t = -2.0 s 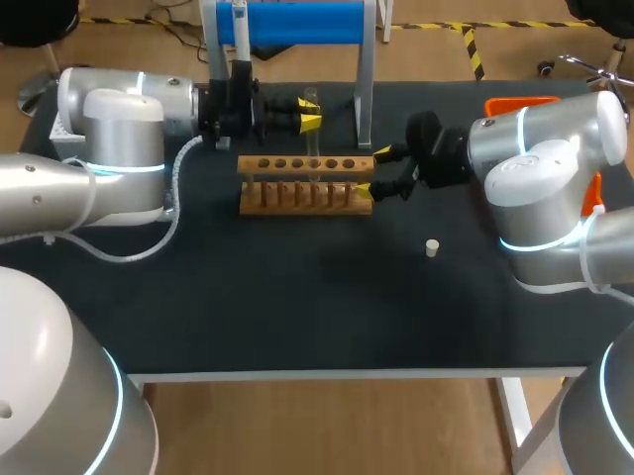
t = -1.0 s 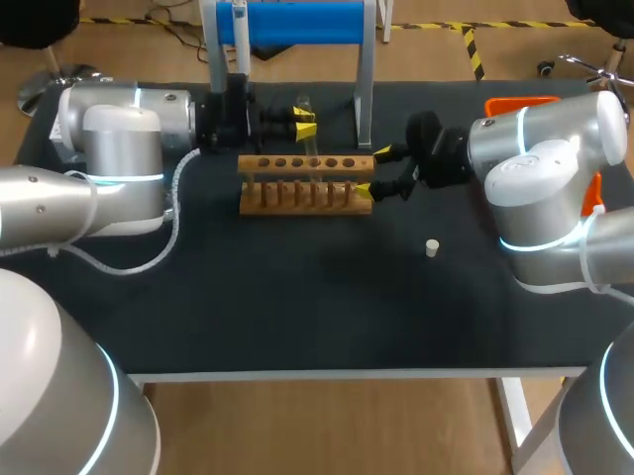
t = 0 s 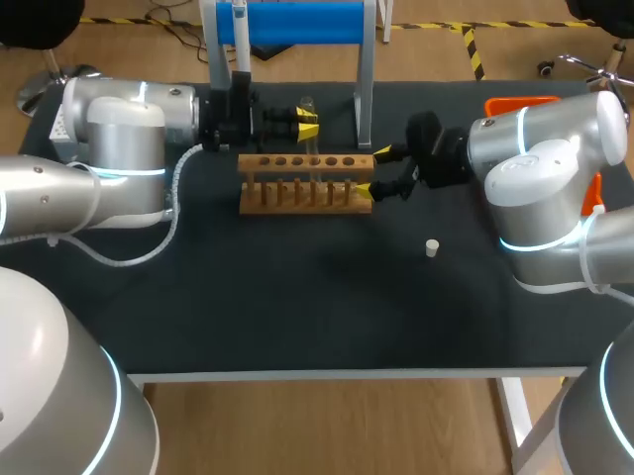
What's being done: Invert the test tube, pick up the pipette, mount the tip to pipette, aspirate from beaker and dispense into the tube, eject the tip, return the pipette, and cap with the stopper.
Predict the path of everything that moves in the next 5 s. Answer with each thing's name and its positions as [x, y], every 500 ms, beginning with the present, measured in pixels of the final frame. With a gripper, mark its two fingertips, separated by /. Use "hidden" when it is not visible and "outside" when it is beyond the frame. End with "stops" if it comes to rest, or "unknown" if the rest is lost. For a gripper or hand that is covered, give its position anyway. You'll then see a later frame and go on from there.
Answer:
robot's left gripper: [317, 120]/[318, 126] [322, 120]/[323, 127] [322, 121]/[323, 128] [321, 123]/[322, 130] [318, 114]/[322, 139] [300, 104]/[305, 134] [240, 103]/[251, 128] [218, 107]/[233, 134] [189, 106]/[210, 129] [88, 118]/[123, 132] [44, 122]/[86, 130]

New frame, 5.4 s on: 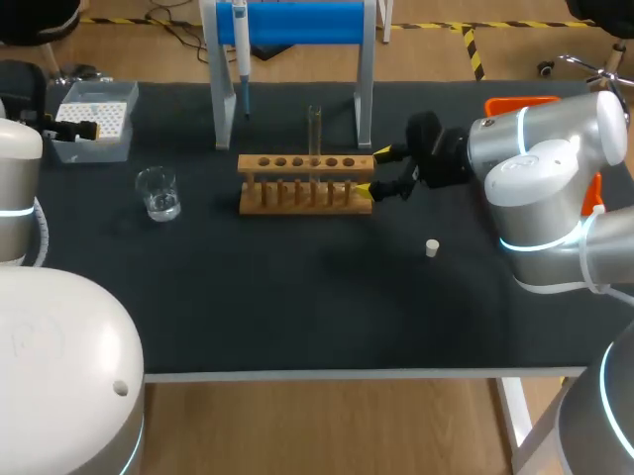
robot's left gripper: [53, 119]/[96, 127] [44, 120]/[88, 125] [40, 113]/[85, 115] [64, 111]/[106, 112] [72, 106]/[114, 109] [75, 103]/[108, 105] [81, 103]/[99, 104] stops

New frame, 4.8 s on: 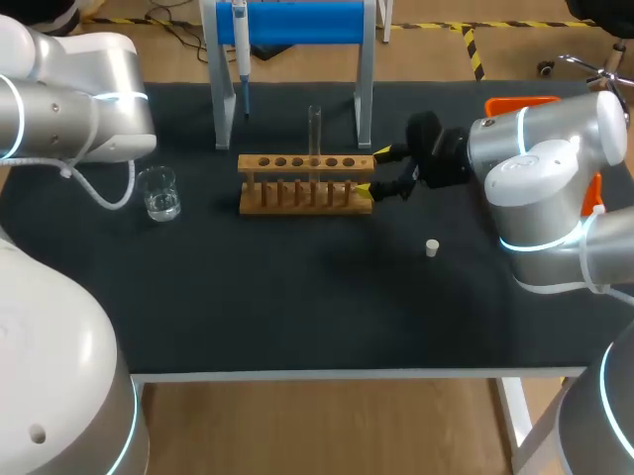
translucent blue pipette tip: hidden hidden hidden hidden hidden hidden hidden hidden [113, 67] [157, 61] [217, 68]
robot's left gripper: [84, 104]/[100, 104] [86, 105]/[100, 106] [92, 106]/[95, 106] [91, 104]/[94, 104] [87, 93]/[90, 93] [81, 81]/[84, 81] [87, 57]/[91, 58] [110, 52]/[113, 54] [98, 49]/[101, 51] [162, 35]/[164, 37] [237, 53]/[238, 55]

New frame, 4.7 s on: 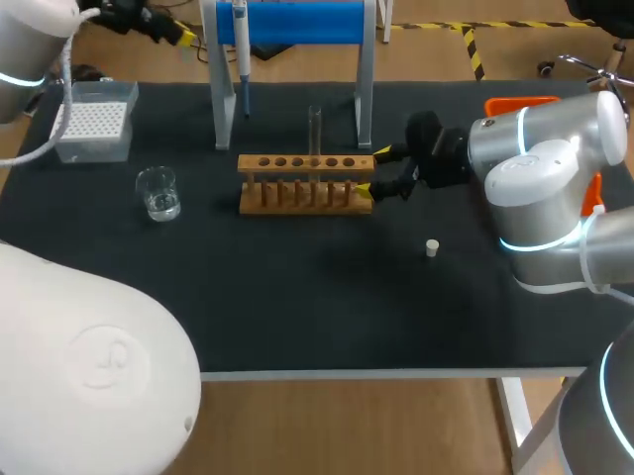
translucent blue pipette tip: [187, 56] [237, 76] [261, 86] [269, 91] stops
robot's left gripper: [192, 36]/[194, 38] [250, 57]/[252, 59] [273, 65]/[274, 68] [280, 71]/[282, 73] stops
robot's right gripper: [355, 190]/[371, 161] [355, 190]/[371, 161] [355, 190]/[371, 161] [355, 190]/[371, 161] [355, 190]/[371, 161] [347, 171]/[359, 139] [350, 150]/[350, 113] [314, 123]/[312, 88] [285, 108]/[284, 76] [266, 105]/[269, 73] [257, 103]/[260, 71]

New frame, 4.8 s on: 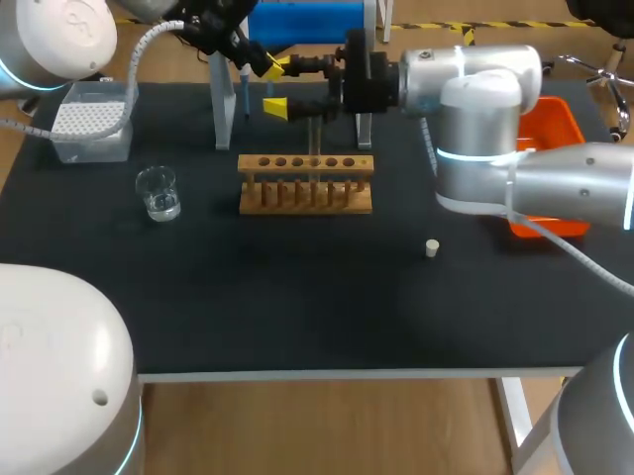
translucent blue pipette tip: [270, 92] [270, 92] [270, 91] [277, 93] [338, 111] [398, 129] [468, 159] [491, 175] [491, 184] stops
robot's left gripper: [279, 71]/[281, 73] [279, 71]/[281, 73] [279, 70]/[280, 73] [278, 67]/[283, 76] [272, 57]/[289, 87] [272, 56]/[289, 87] [272, 56]/[289, 87] [272, 56]/[289, 87] [272, 56]/[289, 87] [272, 56]/[289, 87] [262, 54]/[281, 84]
robot's right gripper: [260, 103]/[264, 71] [255, 103]/[258, 71] [256, 90]/[256, 82] [259, 89]/[260, 87] [293, 98]/[293, 96] [376, 126]/[376, 124] [451, 164]/[450, 161] [476, 179]/[475, 176] [476, 187]/[475, 185] stops

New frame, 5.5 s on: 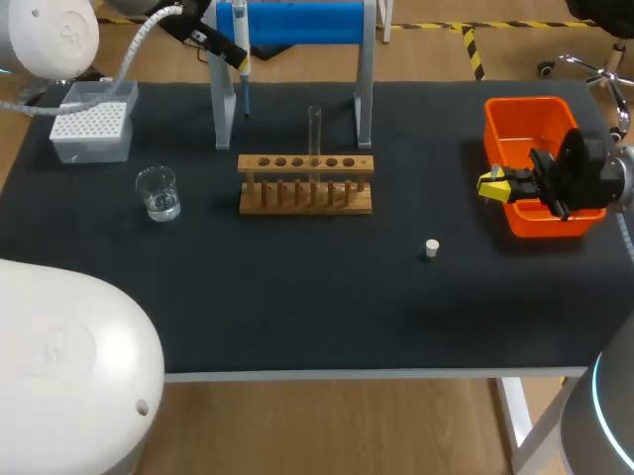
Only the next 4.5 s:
robot's left gripper: [207, 39]/[244, 62] [198, 38]/[240, 59] [198, 38]/[239, 59] [198, 38]/[239, 59] [197, 43]/[243, 58] [193, 44]/[241, 55] [207, 48]/[254, 55] [217, 43]/[263, 47] [216, 43]/[263, 47] [215, 39]/[262, 42]

